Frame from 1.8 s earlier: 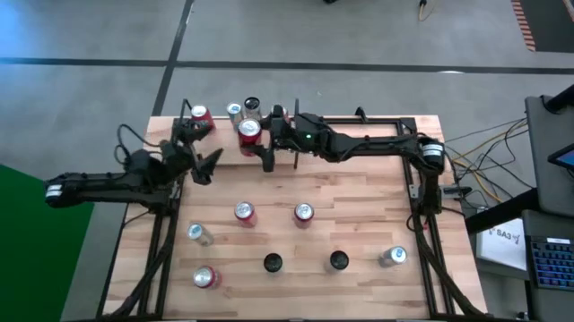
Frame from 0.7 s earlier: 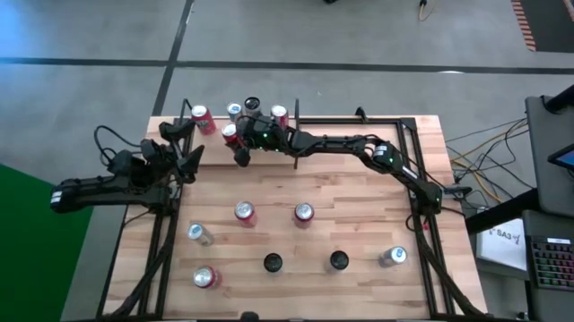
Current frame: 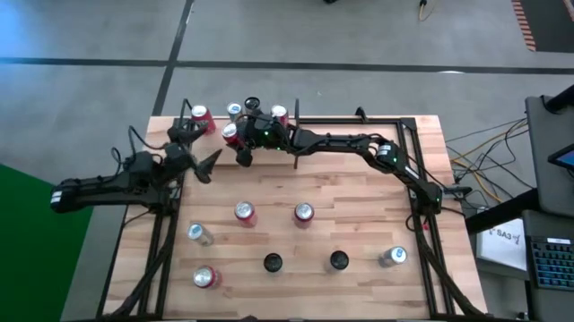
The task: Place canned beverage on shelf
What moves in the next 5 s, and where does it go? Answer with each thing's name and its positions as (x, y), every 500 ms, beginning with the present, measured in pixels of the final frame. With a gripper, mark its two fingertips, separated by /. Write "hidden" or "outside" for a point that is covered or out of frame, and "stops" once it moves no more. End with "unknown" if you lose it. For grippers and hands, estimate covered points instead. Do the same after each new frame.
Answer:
red soda can: (233, 137) (231, 148) (230, 150) (230, 150) (230, 150) (227, 148) (227, 146) (231, 146) stops
robot's left gripper: (209, 130)/(222, 149) (219, 133)/(231, 152) (227, 137)/(238, 157) (226, 137)/(236, 154) (229, 138)/(238, 154) (226, 136)/(236, 150) (220, 129)/(233, 141) (229, 129)/(242, 140) stops
robot's right gripper: (228, 142)/(233, 127) (225, 153)/(228, 136) (224, 158)/(227, 141) (223, 159)/(225, 141) (223, 161)/(225, 143) (224, 163)/(227, 140) (243, 149)/(248, 126) (267, 141)/(272, 118) (278, 143)/(283, 120) (290, 144)/(297, 122) (290, 145)/(297, 123)

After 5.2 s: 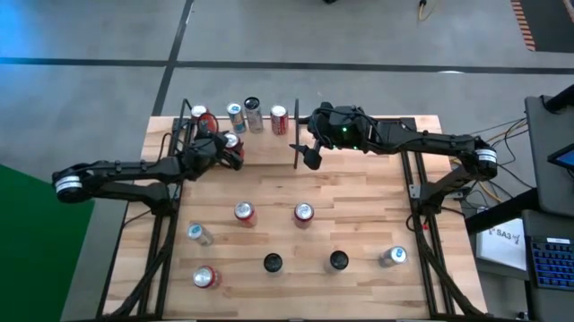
robot's left gripper: (230, 132)/(243, 143) (228, 129)/(243, 141) (232, 126)/(245, 139) (241, 136)/(243, 138) (244, 144)/(244, 144) (232, 143)/(232, 143) (229, 150)/(229, 150) (220, 154)/(220, 154) (215, 144)/(215, 144) (226, 151)/(226, 151) (225, 143)/(225, 143)

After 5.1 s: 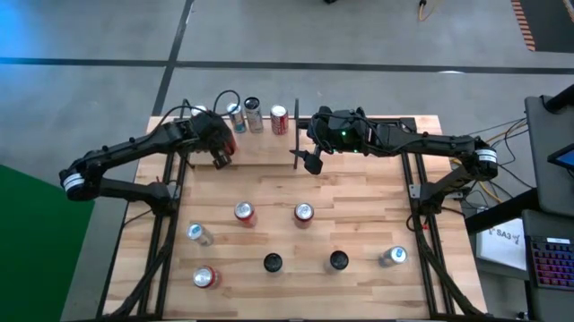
red soda can: (226, 142) (224, 140) (224, 140) (223, 137) (223, 133) stops
robot's left gripper: (223, 141)/(223, 141) (222, 142)/(222, 142) (222, 143)/(222, 143) (219, 137)/(219, 137) (221, 139)/(221, 139) (218, 134)/(218, 134) (220, 122)/(220, 122) (220, 124)/(220, 124) (220, 128)/(220, 128) (219, 126)/(219, 126) (234, 132)/(234, 132)

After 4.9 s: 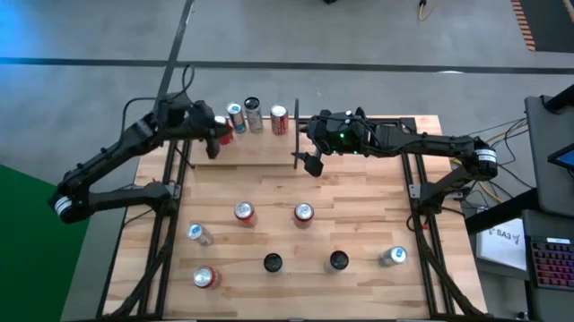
red soda can: (303, 216) (303, 216) (303, 216) (303, 216) (303, 216) (303, 216) (302, 216) (301, 214) (287, 199) (266, 174) (261, 153)
robot's left gripper: (233, 130)/(233, 130) (241, 145)/(241, 145) (247, 152)/(247, 152) (252, 150)/(252, 150) (255, 151)/(255, 151) (255, 151)/(255, 151) (255, 151)/(255, 151) (255, 151)/(255, 151) (245, 147)/(245, 147) (233, 145)/(233, 145) (224, 146)/(224, 146)
robot's right gripper: (291, 154)/(298, 133) (290, 183)/(293, 160) (303, 204)/(305, 181) (309, 212)/(315, 191) (314, 219)/(315, 197) (309, 225)/(309, 203) (301, 225)/(302, 203) (300, 222)/(301, 206) (286, 209)/(286, 191) (264, 181)/(265, 163) (257, 160)/(260, 144)

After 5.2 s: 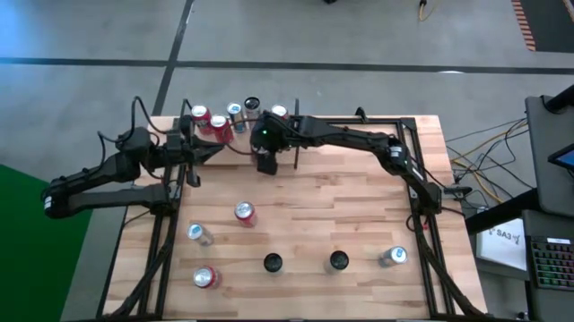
robot's left gripper: (224, 146)/(224, 146) (225, 146)/(225, 146) (225, 146)/(225, 146) (225, 146)/(225, 146) (225, 145)/(225, 145) (224, 143)/(224, 143) (232, 145)/(232, 145) (256, 147)/(256, 147) (265, 145)/(265, 145) (264, 139)/(264, 139) (255, 139)/(255, 139)
robot's right gripper: (257, 156)/(260, 140) (260, 151)/(264, 136) (260, 152)/(264, 136) (261, 153)/(264, 137) (260, 153)/(264, 136) (258, 152)/(262, 134) (260, 142)/(264, 123) (284, 139)/(288, 119) (300, 148)/(304, 128) (309, 149)/(314, 129) (309, 150)/(314, 130)

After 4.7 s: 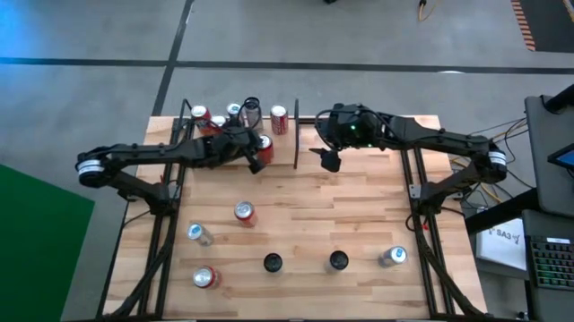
red soda can: (265, 149) (265, 149) (265, 149) (262, 148) (259, 147) (257, 147) (257, 147) (255, 147) (248, 145) (239, 146) (234, 146)
robot's left gripper: (262, 140)/(262, 140) (252, 136)/(252, 136) (264, 143)/(264, 143) (258, 140)/(258, 140) (255, 139)/(255, 139) (258, 134)/(258, 134) (260, 139)/(260, 139) (256, 140)/(256, 140) (249, 139)/(249, 139) (238, 140)/(238, 140) (227, 141)/(227, 141)

